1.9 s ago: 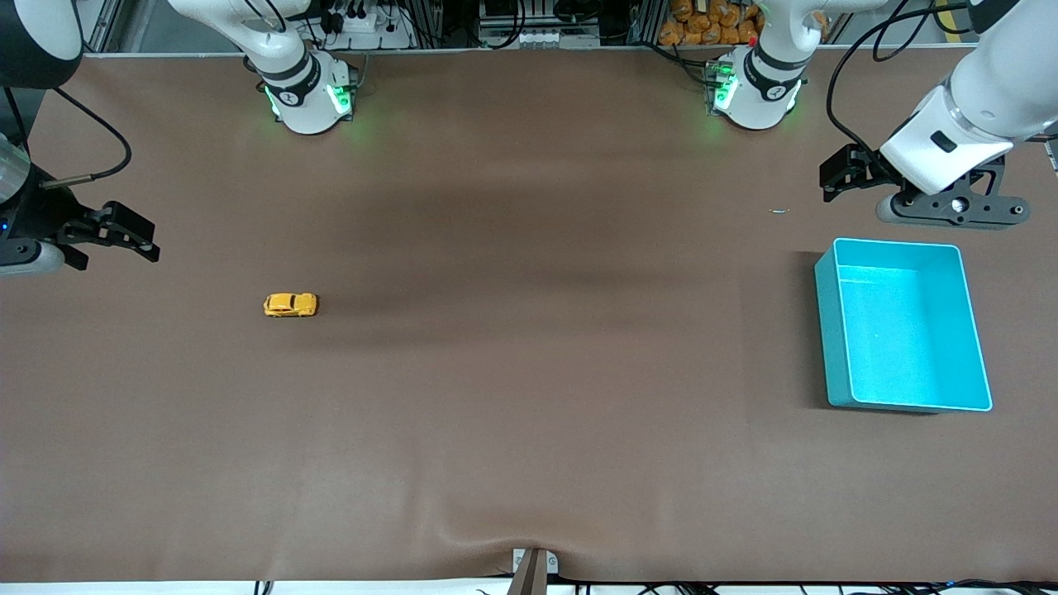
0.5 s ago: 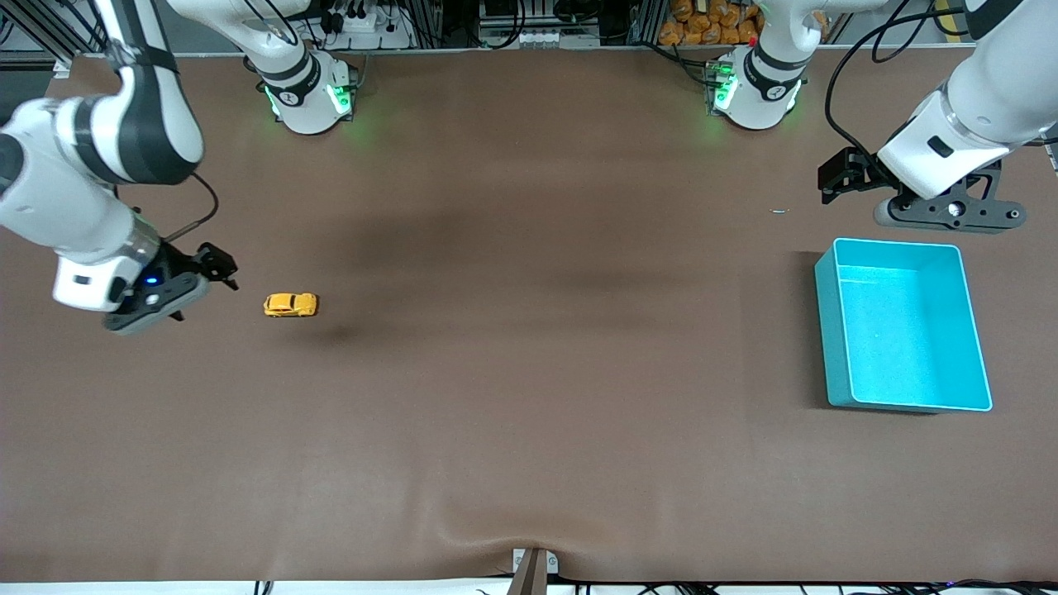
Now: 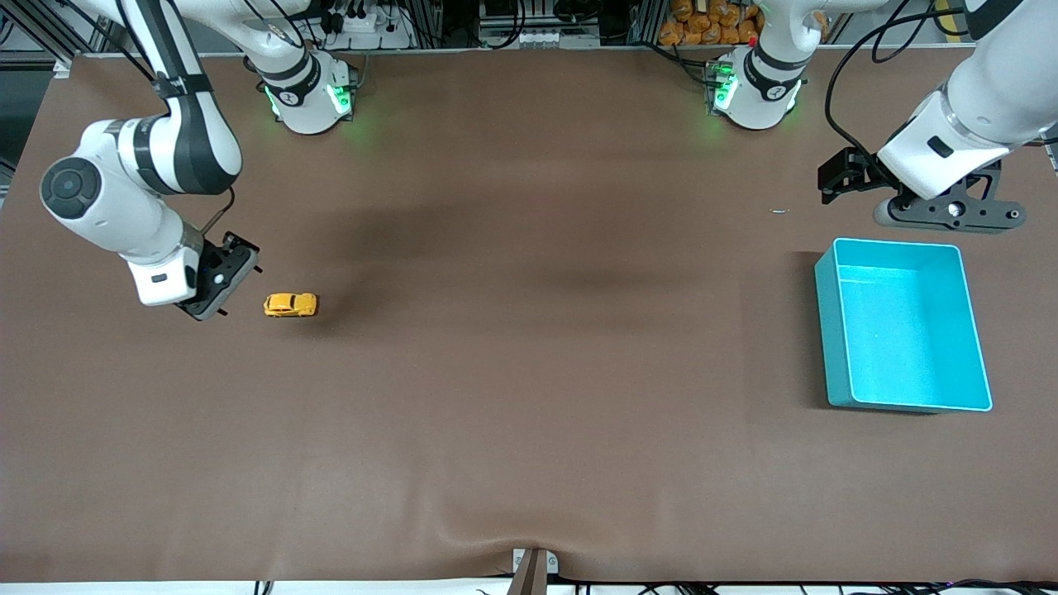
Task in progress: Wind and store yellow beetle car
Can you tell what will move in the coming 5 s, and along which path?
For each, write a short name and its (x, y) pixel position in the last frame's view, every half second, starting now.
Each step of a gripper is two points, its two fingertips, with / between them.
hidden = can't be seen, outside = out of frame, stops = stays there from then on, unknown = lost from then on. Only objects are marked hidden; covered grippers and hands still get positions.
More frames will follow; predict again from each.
yellow beetle toy car: (291, 304) (291, 304) (291, 304) (291, 304) (291, 304) (289, 304) (286, 304) (283, 304) (283, 304) (273, 309) (267, 310)
robot's right gripper: (223, 311)/(255, 272) (253, 328)/(271, 286) (279, 326)/(285, 289) (286, 320)/(290, 287) (290, 311)/(292, 293) (290, 311)/(292, 293) (286, 311)/(287, 293) (283, 312)/(284, 294) (282, 312)/(284, 294) (272, 318)/(273, 300) (264, 318)/(265, 300)

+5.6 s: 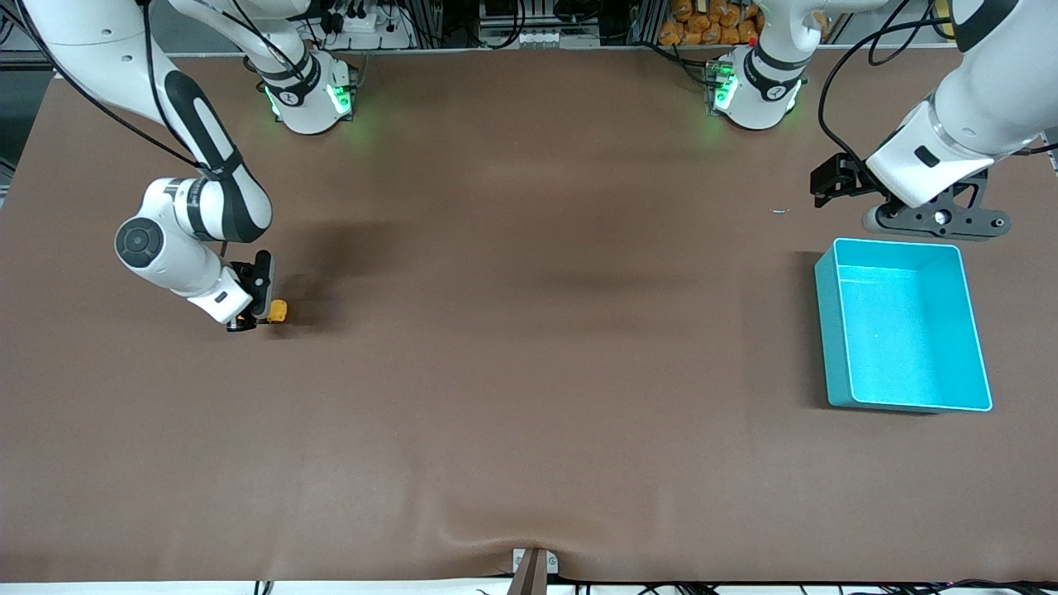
yellow beetle toy car: (261, 311) (255, 311) (249, 312) (242, 312) (236, 312) (230, 312) (224, 312) (215, 312) (223, 312) (341, 310) (486, 303)
robot's right gripper: (260, 319)/(262, 301) (254, 320)/(256, 302) (245, 320)/(248, 302) (241, 320)/(244, 302) (232, 320)/(235, 302) (229, 320)/(231, 302) (222, 320)/(225, 302) (212, 320)/(215, 302) (203, 332)/(208, 293) (188, 338)/(194, 296) (168, 339)/(178, 296)

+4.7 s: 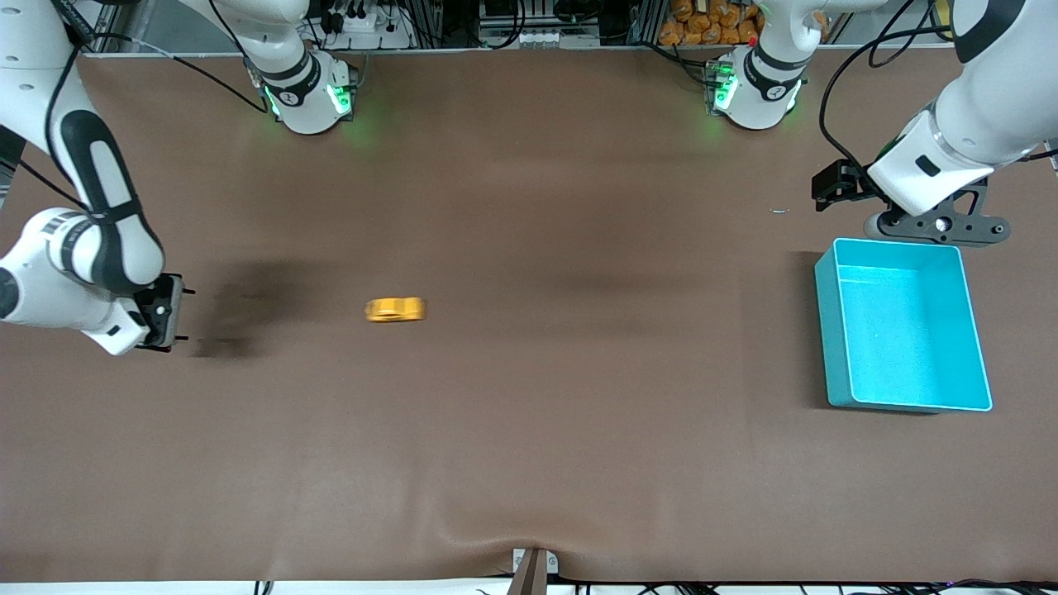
yellow beetle toy car: (395, 309) (549, 298) (642, 289) (669, 286) (671, 286) (671, 286) (671, 286) (671, 286) (681, 290) (699, 296) (751, 306)
robot's left gripper: (821, 208)/(888, 214) (819, 222)/(883, 218) (796, 253)/(849, 232) (722, 266)/(759, 233) (689, 271)/(708, 232) (682, 286)/(683, 247) (666, 290)/(664, 252) (668, 297)/(664, 260) (669, 296)/(667, 277) (683, 305)/(683, 286) (742, 321)/(747, 302)
robot's right gripper: (182, 336)/(189, 294) (157, 339)/(171, 296) (120, 331)/(147, 289) (88, 336)/(129, 298) (100, 313)/(156, 289) (87, 275)/(147, 262) (34, 246)/(100, 235) (25, 231)/(95, 224) stops

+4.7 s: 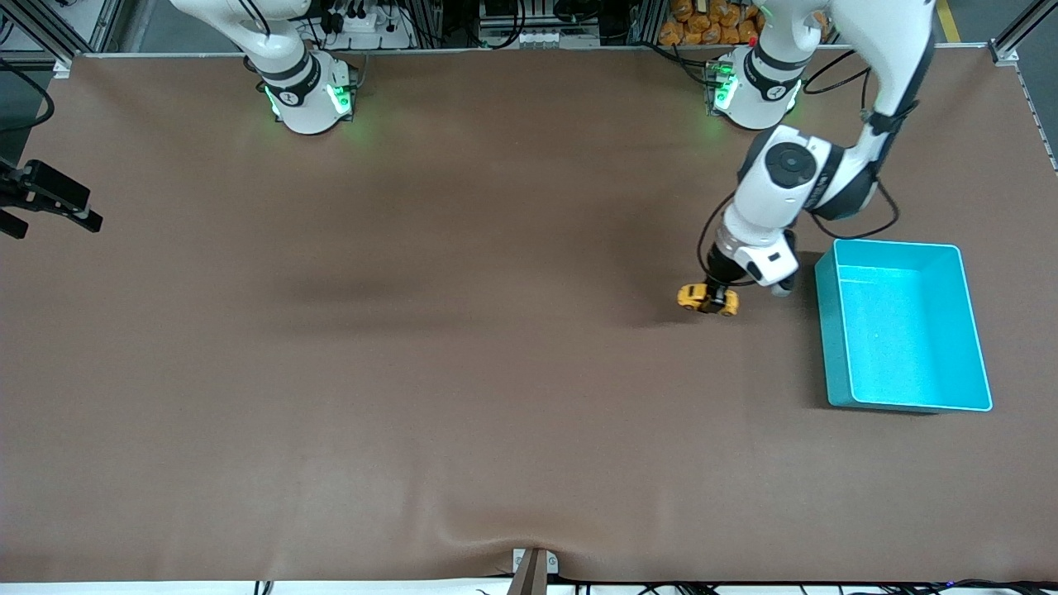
yellow beetle toy car: (707, 299) (787, 311) (863, 316) (887, 324) (887, 335) (886, 347) stops
robot's left gripper: (702, 312)/(705, 292) (775, 327)/(785, 307) (850, 321)/(871, 310) (893, 326)/(917, 325) (885, 346)/(908, 346) (883, 350)/(924, 351) (902, 337)/(960, 340) (912, 287)/(977, 288) (900, 226)/(968, 223) (904, 216)/(975, 212) (900, 208)/(971, 209)

